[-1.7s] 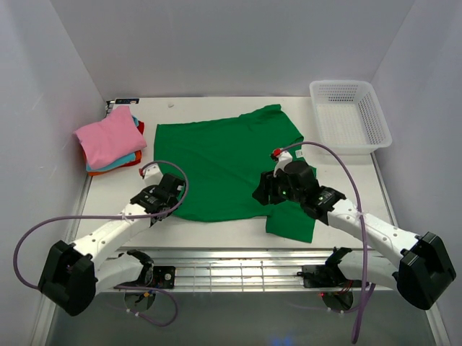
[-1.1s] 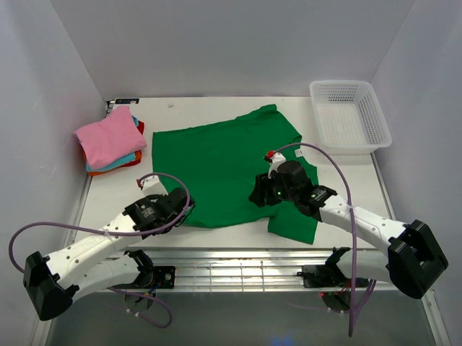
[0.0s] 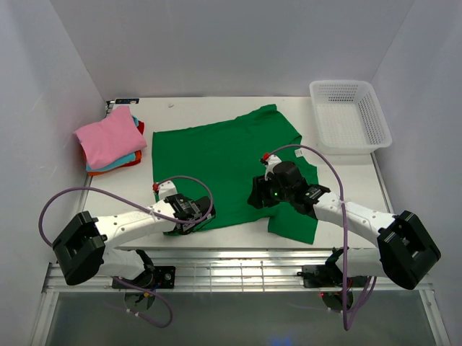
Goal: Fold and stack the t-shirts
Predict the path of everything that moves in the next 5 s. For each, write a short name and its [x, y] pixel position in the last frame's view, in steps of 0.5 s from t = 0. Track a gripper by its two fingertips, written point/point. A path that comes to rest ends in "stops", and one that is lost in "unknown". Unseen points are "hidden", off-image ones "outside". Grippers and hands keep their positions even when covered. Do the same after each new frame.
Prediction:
robot's left gripper: [167, 223]/[173, 220] [166, 220]/[168, 219] [168, 221]/[170, 220] [173, 230]/[173, 230] [180, 234]/[181, 234] [184, 172]/[186, 171] [178, 143]/[178, 143] [172, 144]/[172, 144] [173, 134]/[173, 134] [173, 130]/[173, 130] [162, 118]/[179, 109]
robot's right gripper: [248, 201]/[258, 197] [247, 201]/[257, 197] [248, 203]/[258, 199] [247, 205]/[258, 202] [247, 207]/[257, 203] [259, 149]/[270, 147] [272, 129]/[272, 129] [281, 135]/[281, 135] [283, 137]/[283, 137] [283, 138]/[284, 138] [272, 100]/[285, 101]

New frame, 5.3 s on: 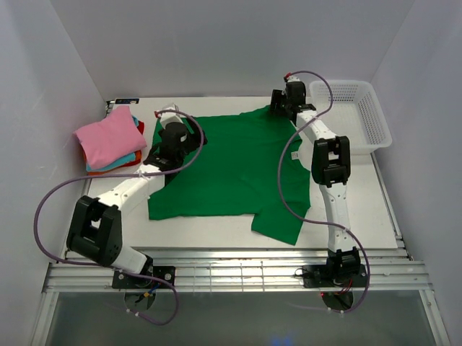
robot's left gripper: [184, 139]/[203, 132] [189, 150]/[208, 144] [185, 153]/[205, 147] [183, 152]/[203, 146] [182, 153]/[201, 147] [181, 157]/[200, 151] [180, 167]/[199, 161] [176, 178]/[196, 172] [178, 183]/[197, 177] [178, 187]/[197, 181] [179, 188]/[197, 182]
robot's right gripper: [269, 110]/[281, 111] [272, 103]/[284, 105] [274, 94]/[285, 97] [272, 103]/[281, 106] [275, 105]/[276, 105] [274, 119]/[274, 119] [274, 121]/[275, 121] [271, 135]/[271, 135] [268, 113]/[277, 112] [258, 122]/[266, 122] [263, 127]/[263, 127]

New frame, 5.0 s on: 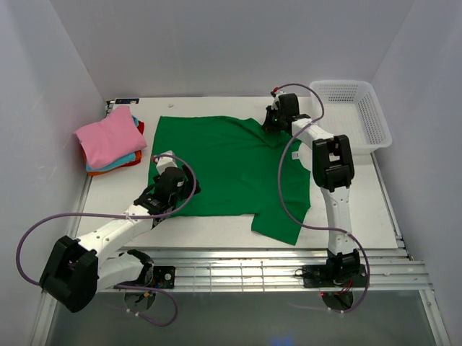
robot's left gripper: [179, 188]/[197, 182] [180, 189]/[199, 183] [182, 190]/[200, 184] [182, 191]/[201, 185] [181, 192]/[200, 186] [179, 185]/[198, 179] [170, 156]/[188, 148] [159, 137]/[176, 129] [156, 122]/[171, 115] [159, 116]/[174, 111] [155, 116]/[170, 110]
robot's right gripper: [264, 128]/[264, 128] [266, 129]/[268, 129] [266, 159]/[269, 158] [266, 157]/[275, 155] [268, 158]/[277, 157] [270, 156]/[274, 156] [275, 138]/[275, 138] [280, 109]/[280, 109] [279, 114]/[280, 114] [280, 111]/[280, 111] [283, 112]/[283, 112]

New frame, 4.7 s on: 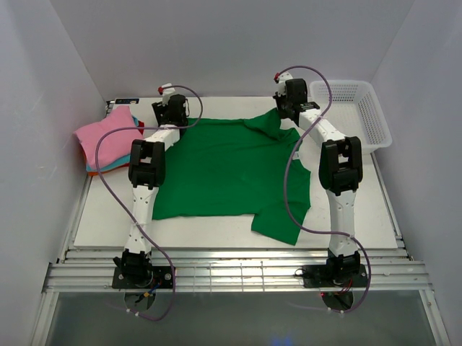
robot's left gripper: [158, 116]/[173, 110] [153, 121]/[167, 114] [151, 124]/[165, 117] [157, 122]/[169, 117] [158, 120]/[166, 117] [157, 111]/[162, 109] [155, 114]/[164, 111] [157, 117]/[164, 115] [160, 117]/[161, 116] [161, 118]/[161, 118] [155, 125]/[155, 125]

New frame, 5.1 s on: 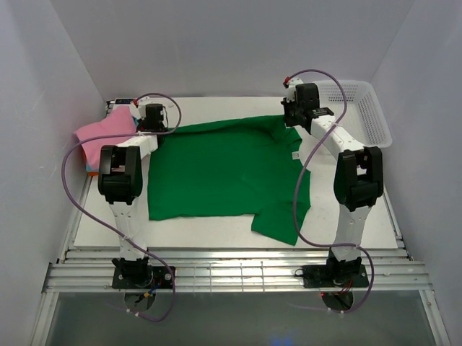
robot's left gripper: [155, 129]/[155, 129] [155, 145]/[155, 145] [152, 143]/[152, 143] [153, 155]/[153, 155] [151, 158]/[151, 158] [141, 167]/[156, 158] [153, 143]/[163, 137] [163, 145]/[172, 140] [197, 137]/[206, 134] [217, 137]/[226, 136] [223, 142]/[227, 142]
robot's right gripper: [287, 119]/[287, 119] [283, 143]/[283, 143] [284, 147]/[285, 147] [291, 148]/[291, 148] [294, 156]/[294, 156] [291, 168]/[300, 165] [274, 153]/[282, 151] [263, 152]/[270, 150] [260, 154]/[266, 153] stops

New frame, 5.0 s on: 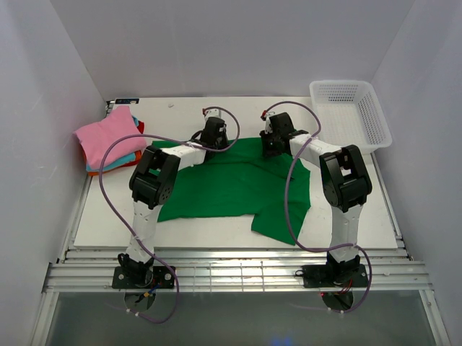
robot's left gripper: [222, 142]/[227, 141] [225, 143]/[230, 143] [230, 143]/[230, 143] [230, 144]/[230, 144] [230, 144]/[230, 144] [230, 144]/[230, 144] [230, 144]/[230, 144] [229, 144]/[229, 144] [229, 144]/[229, 144] [243, 134]/[248, 134] [252, 143]/[257, 143]
robot's right gripper: [264, 154]/[267, 154] [264, 154]/[266, 154] [264, 155]/[264, 155] [260, 158]/[260, 158] [255, 184]/[258, 183] [262, 143]/[267, 142] [285, 141]/[289, 141] [288, 128]/[292, 128] [292, 130]/[296, 130] [293, 130]/[298, 130] [293, 135]/[297, 135]

